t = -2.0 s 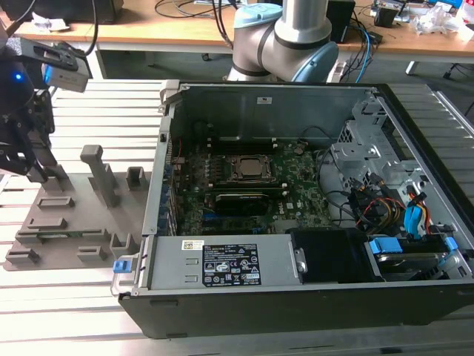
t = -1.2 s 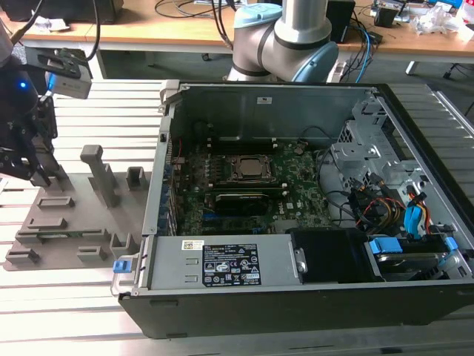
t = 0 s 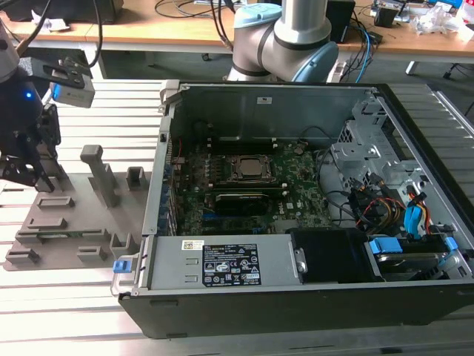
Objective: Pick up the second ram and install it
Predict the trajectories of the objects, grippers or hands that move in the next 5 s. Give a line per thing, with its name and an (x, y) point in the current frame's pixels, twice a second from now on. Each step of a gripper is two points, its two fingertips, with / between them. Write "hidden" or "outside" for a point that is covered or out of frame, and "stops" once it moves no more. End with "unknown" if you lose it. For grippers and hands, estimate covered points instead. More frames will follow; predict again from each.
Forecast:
gripper: (60, 184)/(53, 198) (62, 186)/(55, 200) (63, 189)/(57, 202) (64, 191)/(58, 204) (65, 194)/(59, 208) (64, 205)/(58, 219) (66, 209)/(60, 223) (68, 211)/(62, 225) (69, 213)/(63, 227) (71, 215)/(65, 229) (72, 217)/(66, 230)

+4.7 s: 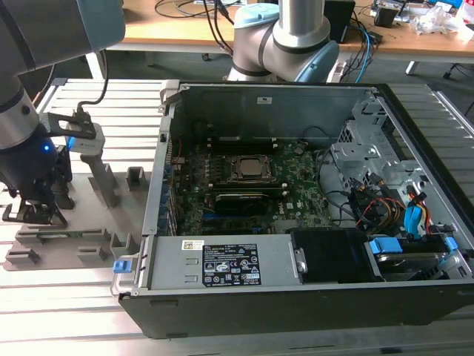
gripper: (71, 215)/(65, 229) (72, 217)/(67, 231) (75, 221)/(69, 235) (73, 224)/(67, 238) (71, 232)/(66, 246) (71, 235)/(67, 248) (71, 235)/(67, 248) (70, 240)/(69, 243) stops

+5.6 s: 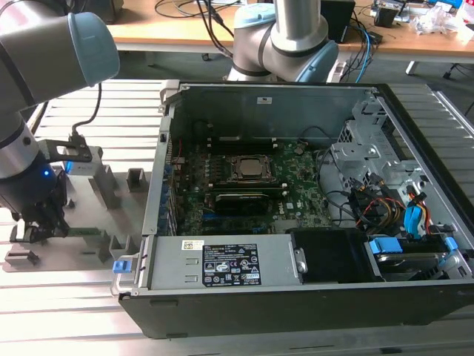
green RAM stick: (57, 233) (55, 231) (53, 229) (51, 226) (49, 223) (46, 220) (44, 217) (41, 214) (39, 211) (36, 207) (33, 203)
gripper: (67, 237)/(66, 239) (65, 235)/(65, 237) (64, 233)/(63, 235) (62, 230)/(61, 232) (60, 228)/(59, 230) (58, 226)/(57, 228) (56, 223)/(55, 225) (54, 220)/(53, 222) (51, 216)/(50, 218) (49, 214)/(48, 216) (45, 209)/(44, 211)

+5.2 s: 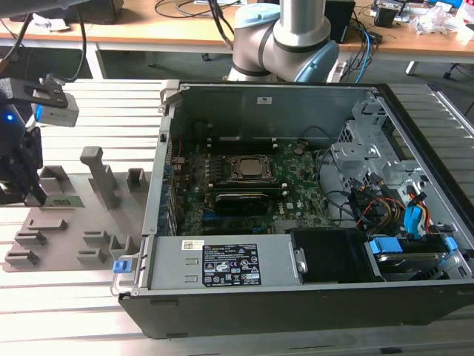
green RAM stick: (32, 202) (27, 194) (23, 188) (20, 183) (16, 178) (12, 171) (8, 164) (5, 157) (1, 151) (26, 150) (51, 150)
gripper: (44, 208)/(43, 210) (40, 203)/(39, 205) (37, 199)/(36, 201) (33, 193)/(32, 196) (29, 187)/(28, 190) (22, 179)/(21, 182) (12, 165)/(10, 167) (11, 164)/(9, 166) (14, 164)/(13, 166) (34, 163)/(33, 166) (63, 163)/(62, 165)

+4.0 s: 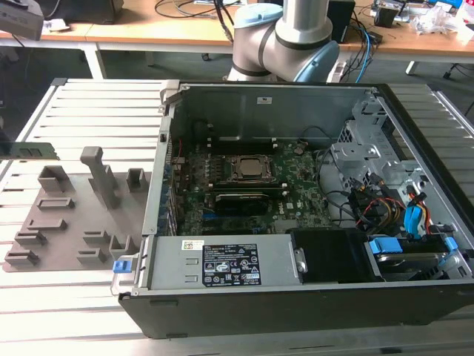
green RAM stick: (1, 151) (26, 150) (51, 150) (76, 149) (95, 149) (108, 148) (130, 147) (148, 145) (165, 144) (176, 133) (204, 128)
gripper: (14, 164)/(13, 166) (34, 163)/(33, 166) (63, 163)/(62, 165) (91, 162)/(90, 164) (105, 161)/(105, 163) (120, 161)/(119, 163) (141, 159)/(140, 161) (159, 157)/(158, 159) (174, 153)/(174, 155) (182, 142)/(182, 144) (213, 134)/(213, 136)

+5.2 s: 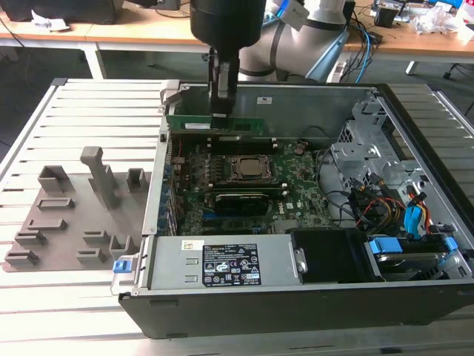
green RAM stick: (216, 125) (226, 133) (233, 138) (234, 139) (236, 140) (239, 141) (242, 142) (243, 143) (245, 145) (246, 146) (248, 148)
gripper: (220, 135)/(220, 137) (232, 142)/(232, 144) (236, 147)/(236, 149) (236, 147)/(236, 149) (236, 147)/(236, 149) (241, 148)/(241, 150) (243, 149)/(243, 151) (243, 150)/(244, 152) (244, 153)/(244, 154) (247, 155)/(247, 157) (248, 156)/(249, 158)

